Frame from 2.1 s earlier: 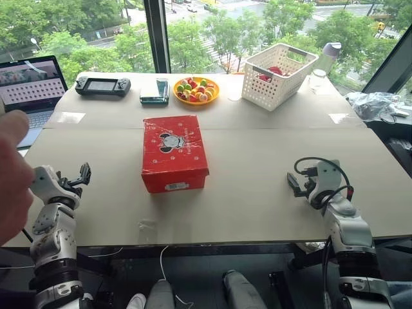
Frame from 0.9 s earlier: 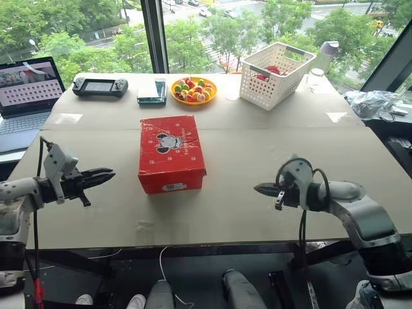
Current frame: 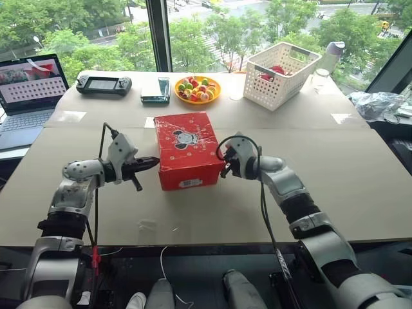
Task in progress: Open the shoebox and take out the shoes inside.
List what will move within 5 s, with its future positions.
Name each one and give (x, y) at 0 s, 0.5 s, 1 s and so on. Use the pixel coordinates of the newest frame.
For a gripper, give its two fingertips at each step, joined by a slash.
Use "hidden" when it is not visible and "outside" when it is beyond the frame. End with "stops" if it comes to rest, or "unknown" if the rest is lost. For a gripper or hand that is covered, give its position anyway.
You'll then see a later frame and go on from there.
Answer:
red shoebox: (189, 151) (209, 154) (205, 161) (205, 161) (200, 159) (193, 153) (183, 151) (179, 162) stops
left gripper: (160, 161)/(159, 159) (180, 156)/(178, 154) (169, 172)/(167, 170) (138, 191)/(136, 189) (135, 213)/(133, 211) (142, 211)/(141, 209) (148, 209)/(146, 207) (150, 205)/(148, 203) (125, 153)/(124, 150) (135, 161)/(134, 158) (138, 166)/(137, 164)
right gripper: (218, 158)/(219, 156) (234, 172)/(236, 170) (236, 175)/(238, 173) (236, 182)/(237, 180) (231, 170)/(233, 168) (257, 90)/(259, 88) (279, 26)/(283, 25) (243, 123)/(245, 121) (205, 149)/(209, 142) (202, 159)/(207, 142) (205, 159)/(205, 145)

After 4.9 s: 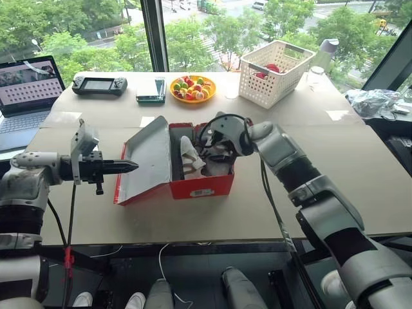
white sneaker: (214, 160) (214, 160) (219, 145) (228, 112) (245, 82) (281, 113) (300, 145) stops
left gripper: (138, 167)/(137, 165) (139, 165)/(138, 164) (141, 165)/(139, 163) (142, 163)/(141, 160) (145, 161)/(143, 158) (146, 160)/(145, 158) (147, 160)/(146, 157) (148, 160)/(147, 158) stops
right gripper: (205, 158)/(206, 144) (202, 158)/(202, 149) (207, 139)/(208, 135) (222, 104)/(223, 99) (245, 73)/(247, 68) (284, 111)/(286, 98) (300, 146)/(304, 126) (213, 117)/(233, 110) (186, 154)/(184, 149) (180, 168)/(179, 164) (181, 163)/(182, 160)

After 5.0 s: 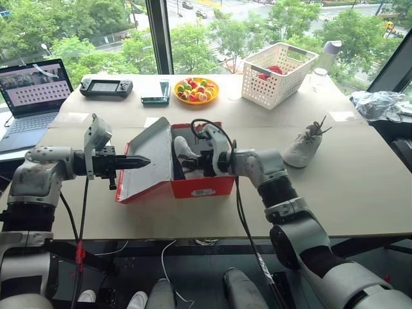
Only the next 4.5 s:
white sneaker: (187, 160) (196, 144) (236, 131) (292, 168) (311, 196) (311, 177) (306, 172) stops
left gripper: (151, 162)/(149, 160) (152, 161)/(150, 159) (156, 162)/(155, 159) (161, 164)/(160, 162) (162, 166)/(161, 164) (165, 169)/(164, 166) (166, 169)/(165, 167) (165, 170)/(164, 168) (127, 162)/(125, 160) (98, 164)/(95, 163)
right gripper: (181, 165)/(182, 161) (188, 144)/(190, 140) (229, 132)/(234, 124) (289, 175)/(298, 161) (314, 203)/(320, 191) (315, 182)/(318, 173) (307, 176)/(308, 163) (303, 175)/(300, 152) (280, 158)/(292, 145) (270, 147)/(288, 141)

